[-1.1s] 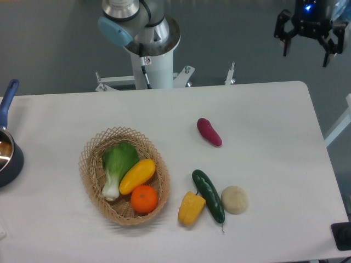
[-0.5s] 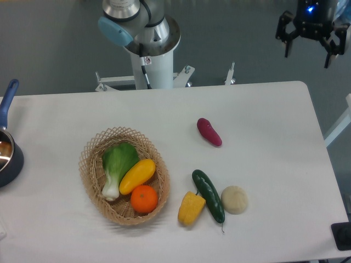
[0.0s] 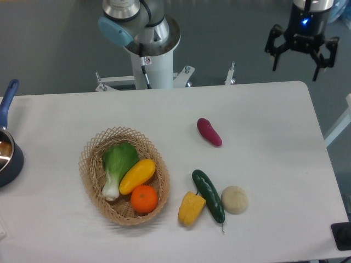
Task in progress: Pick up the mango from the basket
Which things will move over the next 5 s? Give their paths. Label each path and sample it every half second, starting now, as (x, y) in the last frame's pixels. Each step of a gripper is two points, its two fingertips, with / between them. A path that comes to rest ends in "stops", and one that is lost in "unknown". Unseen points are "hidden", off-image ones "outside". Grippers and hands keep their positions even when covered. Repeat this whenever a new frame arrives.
yellow mango: (137, 176) (137, 176) (137, 176) (137, 176) (137, 176) (137, 176) (137, 176) (137, 176) (137, 177) (137, 177) (156, 174)
gripper: (313, 79)/(276, 71) (284, 101)/(251, 89) (226, 131)/(199, 113) (190, 167)/(162, 151) (171, 173)/(148, 154) (156, 176)/(137, 155) (152, 178)/(132, 158) (150, 180)/(131, 160) (148, 179)/(132, 163) (143, 176)/(136, 169) (157, 174)/(149, 167)

